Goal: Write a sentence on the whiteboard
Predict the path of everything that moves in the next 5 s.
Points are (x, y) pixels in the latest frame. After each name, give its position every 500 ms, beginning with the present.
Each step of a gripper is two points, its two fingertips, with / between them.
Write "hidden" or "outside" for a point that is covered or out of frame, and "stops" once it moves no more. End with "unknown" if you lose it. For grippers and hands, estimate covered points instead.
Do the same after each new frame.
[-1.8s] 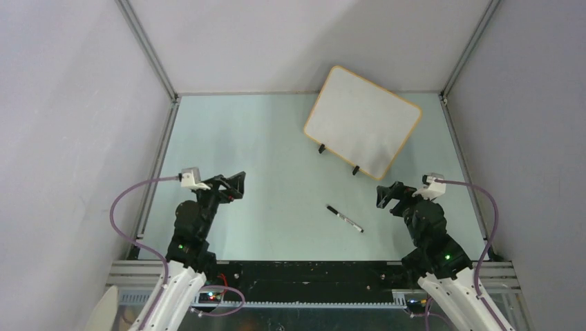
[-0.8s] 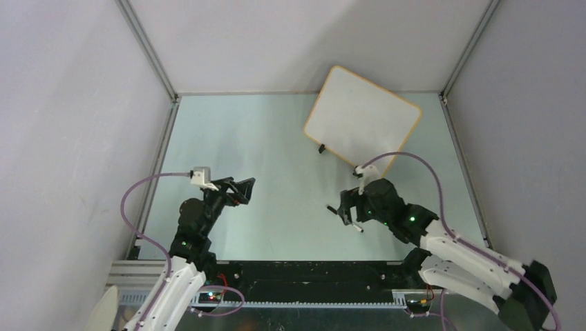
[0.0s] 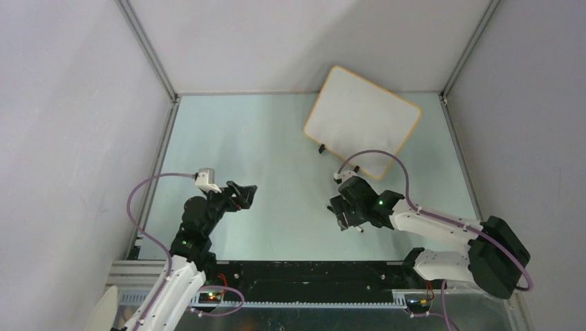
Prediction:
white marker pen: (346, 219) (346, 219) (328, 209) (306, 199) (290, 197) (287, 198) (287, 200) (286, 200) (284, 196) (282, 185) (286, 168)
black marker cap: (332, 209) (332, 209) (319, 193) (298, 181) (281, 178) (277, 180) (277, 182) (277, 183) (274, 180) (270, 171) (273, 154)
robot's left gripper: (236, 188)/(255, 186) (240, 185)/(258, 186) (253, 189)/(267, 189) (276, 179)/(284, 180) (280, 179)/(286, 180) (281, 179)/(284, 180) (280, 180)/(283, 180) (281, 179)/(281, 179) (277, 174)/(277, 174) (270, 164)/(270, 164) (272, 148)/(272, 148)
robot's right gripper: (339, 222)/(356, 215) (344, 223)/(353, 219) (333, 213)/(333, 213) (305, 201)/(305, 201) (289, 197)/(289, 197) (285, 199)/(285, 199) (286, 201)/(286, 201) (286, 201)/(286, 201) (285, 204)/(298, 193) (295, 192)/(311, 184) (303, 189)/(315, 185)

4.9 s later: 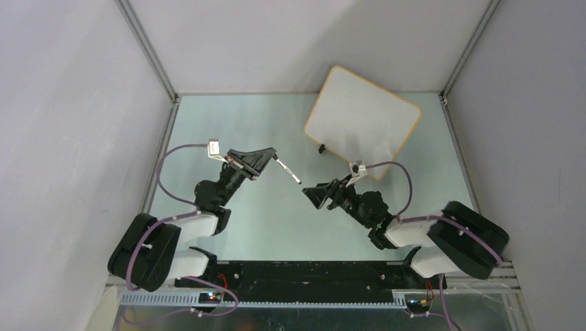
white marker pen: (286, 168) (288, 167) (290, 167) (292, 169) (294, 170) (296, 173) (297, 176) (295, 177) (299, 183) (309, 178) (312, 177)
black marker cap: (273, 155) (275, 153) (278, 153) (281, 154) (284, 154) (285, 158) (286, 161) (279, 153) (262, 137) (246, 146) (240, 164)
robot's left gripper: (274, 149)/(274, 149) (275, 148)/(275, 148) (279, 147)/(279, 147) (282, 149)/(282, 149) (284, 148)/(284, 148) (289, 154)/(289, 154) (288, 155)/(288, 155) (273, 138)/(273, 138) (259, 130)/(259, 130) (245, 140)/(245, 140) (236, 147)/(236, 147)
robot's right gripper: (303, 188)/(316, 184) (299, 186)/(309, 178) (298, 182)/(305, 176) (297, 179)/(301, 176) (298, 180)/(298, 180) (304, 187)/(304, 187) (303, 188)/(303, 188) (301, 193)/(301, 193) (306, 196)/(307, 196) (314, 191)/(315, 191) (318, 190)/(318, 190)

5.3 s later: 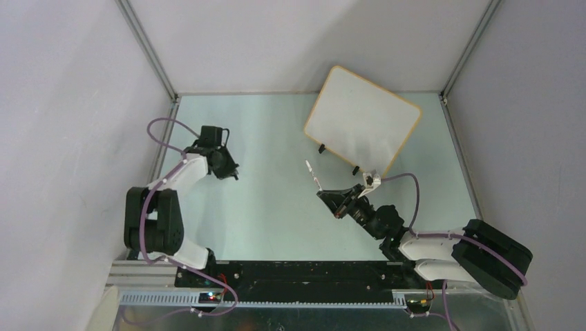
white marker pen: (314, 176) (315, 178) (329, 170) (358, 153) (374, 143) (375, 140) stops
yellow-framed whiteboard: (363, 122) (363, 122) (363, 122) (363, 122) (363, 122) (363, 122) (363, 122) (363, 122) (362, 124) (356, 125) (349, 126)
robot's left gripper: (236, 173)/(236, 173) (236, 185)/(241, 183) (231, 161)/(251, 152) (264, 103)/(278, 100) (262, 67)/(266, 64) (294, 69)/(301, 68) (309, 96)/(316, 92) (320, 101)/(323, 97) (319, 109)/(320, 106) (315, 118)/(315, 117) (309, 125)/(309, 125)
robot's right gripper: (319, 191)/(320, 191) (321, 193)/(321, 192) (333, 179)/(333, 179) (371, 158)/(372, 158) (377, 160)/(377, 160) (383, 152)/(383, 152) (382, 152)/(383, 152) (381, 154)/(382, 154) stops

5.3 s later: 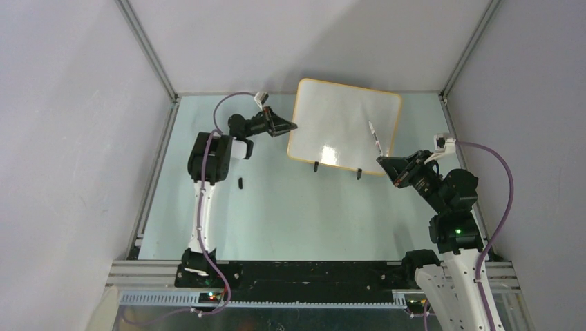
white marker pen: (375, 139) (375, 141) (375, 145) (375, 143) (375, 142) (375, 141) (367, 128) (342, 104) (336, 103) (337, 107) (329, 116)
yellow-framed whiteboard: (344, 126) (338, 131) (331, 140) stops
robot's left gripper: (297, 125)/(297, 125) (291, 138)/(291, 138) (284, 151)/(284, 151) (283, 149)/(284, 148) (267, 133)/(279, 132) (234, 119)/(254, 115) (222, 84)/(243, 77) (241, 89)/(259, 88) (250, 90)/(266, 91) (279, 96)/(285, 103) (310, 99)/(313, 105)
robot's right gripper: (380, 157)/(381, 157) (379, 158)/(380, 158) (379, 161)/(379, 161) (379, 160)/(380, 160) (380, 159)/(380, 159) (380, 158)/(380, 158) (371, 144)/(371, 144) (344, 121)/(345, 121) (342, 118)/(343, 118) (350, 127)/(351, 127) (337, 130)/(338, 130)

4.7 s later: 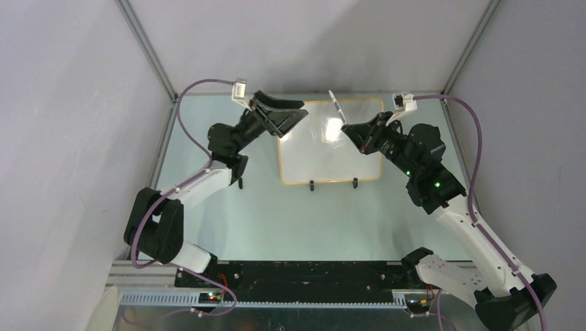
white marker pen: (338, 109) (323, 121) (321, 121) (321, 122) (320, 125) (320, 128) (320, 126) (320, 125) (326, 119) (350, 100) (327, 97)
robot's left gripper: (302, 101)/(305, 109) (312, 100)/(314, 104) (318, 102)/(319, 103) (318, 103)/(318, 103) (314, 111)/(314, 111) (308, 107)/(308, 107) (307, 106)/(307, 106) (309, 108)/(309, 108) (307, 104)/(300, 103) (269, 91)/(284, 93) (255, 99)/(272, 101)
robot's right gripper: (346, 126)/(346, 126) (330, 134)/(331, 134) (328, 134)/(328, 134) (326, 136)/(332, 133) (319, 139)/(333, 128) (319, 136)/(327, 124) (316, 131)/(321, 123) (316, 124)/(316, 123) (338, 114)/(339, 113) (351, 104)/(353, 104) (322, 94)/(324, 94)

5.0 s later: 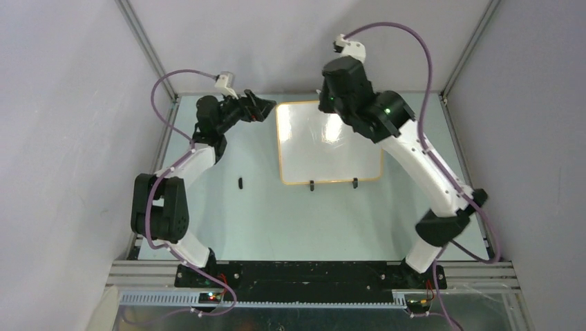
white marker pen: (327, 96) (337, 113) (331, 121) (313, 128) (304, 127) (306, 129) (310, 128) (311, 126) (310, 121) (303, 119) (299, 118)
robot's left gripper: (257, 100)/(274, 102) (253, 100)/(268, 102) (263, 107)/(275, 109) (270, 103)/(278, 105) (277, 101)/(281, 102) (280, 105)/(282, 105) (281, 107)/(283, 107) stops
robot's right gripper: (323, 95)/(326, 95) (345, 110)/(347, 110) (328, 120)/(330, 120) (310, 130)/(312, 130) (302, 127)/(304, 127) (304, 129)/(306, 128) (310, 128)/(312, 128) (310, 128)/(312, 127) (309, 121)/(310, 121) (300, 119)/(302, 119) (299, 120)/(301, 119)

